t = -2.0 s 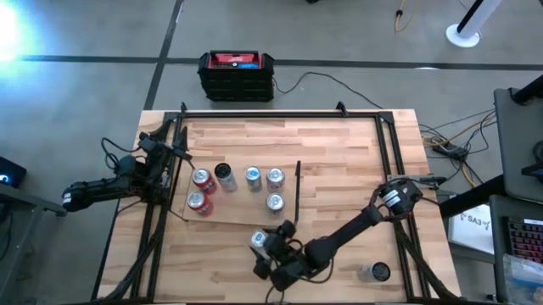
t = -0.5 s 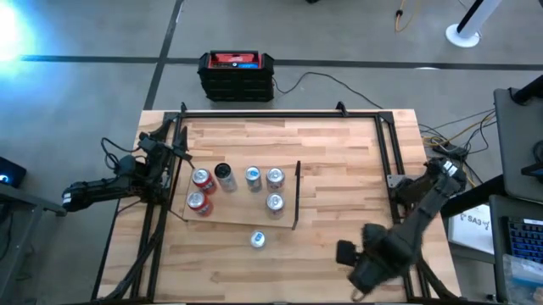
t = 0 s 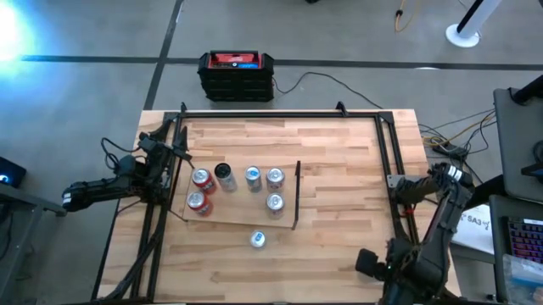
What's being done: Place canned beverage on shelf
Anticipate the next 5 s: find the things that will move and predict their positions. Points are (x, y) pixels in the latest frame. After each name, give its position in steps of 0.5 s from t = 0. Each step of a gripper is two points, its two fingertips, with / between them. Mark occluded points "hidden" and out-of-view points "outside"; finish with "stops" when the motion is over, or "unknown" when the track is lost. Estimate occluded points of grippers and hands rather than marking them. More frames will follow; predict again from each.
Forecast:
robot's right gripper: (369, 277)/(392, 287) (365, 277)/(387, 287) (363, 271)/(383, 281) (360, 272)/(380, 283) (355, 270)/(374, 282) (353, 271)/(371, 283) (356, 269)/(374, 282) (358, 271)/(371, 281) (332, 266)/(346, 272) (308, 258)/(322, 261) (292, 253)/(307, 251)

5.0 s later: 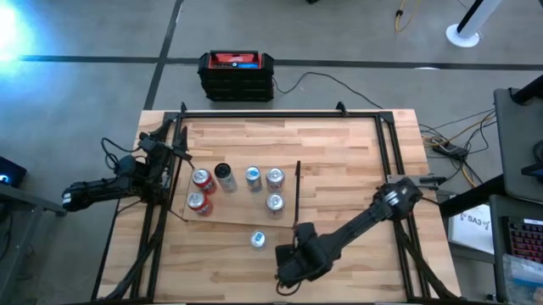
robot's right gripper: (292, 253)/(307, 251) (277, 252)/(292, 249) (272, 255)/(287, 250) (269, 257)/(286, 250) (271, 263)/(286, 245) (279, 270)/(280, 245) (281, 271)/(272, 248) (277, 271)/(270, 255) (277, 272)/(269, 254) (281, 274)/(269, 263) (291, 274)/(275, 270)

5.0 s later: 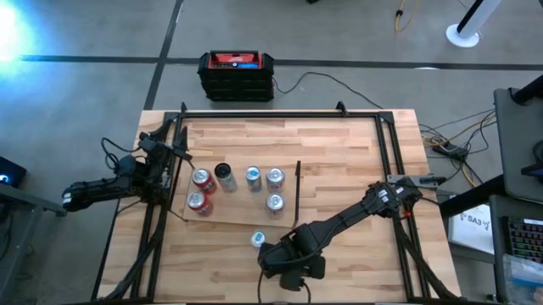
robot's right gripper: (291, 274)/(275, 270) (285, 280)/(270, 266) (275, 281)/(263, 255) (272, 285)/(272, 257) (270, 272)/(284, 250) (270, 269)/(288, 252) (273, 268)/(287, 257) (272, 274)/(280, 259) (278, 278)/(276, 261) (283, 275)/(275, 260) (291, 275)/(278, 263)

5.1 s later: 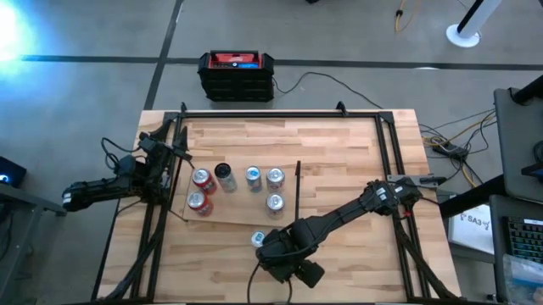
robot's right gripper: (292, 275)/(279, 263) (288, 276)/(275, 261) (283, 276)/(271, 260) (280, 276)/(268, 252) (294, 272)/(282, 246) (307, 250)/(297, 222) (302, 229)/(299, 201) (310, 200)/(312, 174) (323, 177)/(329, 153) (330, 176)/(335, 152) (337, 173)/(343, 150)

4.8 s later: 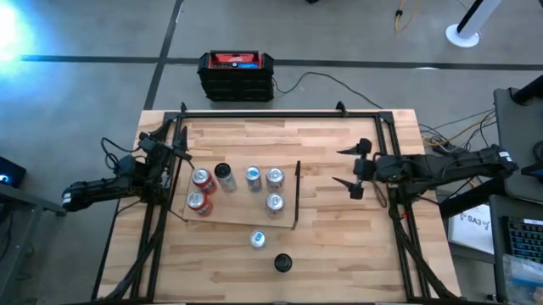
robot's left gripper: (171, 120)/(185, 126) (171, 120)/(185, 126) (171, 120)/(185, 126) (171, 120)/(185, 126) (171, 120)/(185, 126) (171, 120)/(185, 126) (171, 120)/(185, 126) (180, 120)/(191, 127) (224, 141)/(235, 146) (215, 157)/(234, 161) (230, 192)/(249, 195)
robot's right gripper: (331, 176)/(337, 152) (341, 172)/(347, 150) (346, 176)/(350, 153) (344, 178)/(348, 156) (344, 187)/(345, 163) stops

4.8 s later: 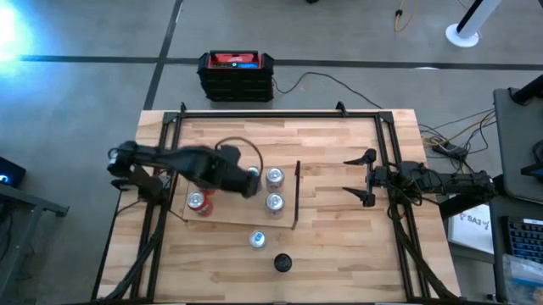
robot's left gripper: (229, 173)/(248, 177) (234, 218)/(254, 219) (246, 240)/(266, 240) (244, 239)/(267, 238) (247, 239)/(270, 237) (251, 240)/(268, 237) (255, 240)/(269, 241) (257, 239)/(268, 248) (259, 241)/(269, 251) (258, 240)/(271, 254) (251, 237)/(273, 248)

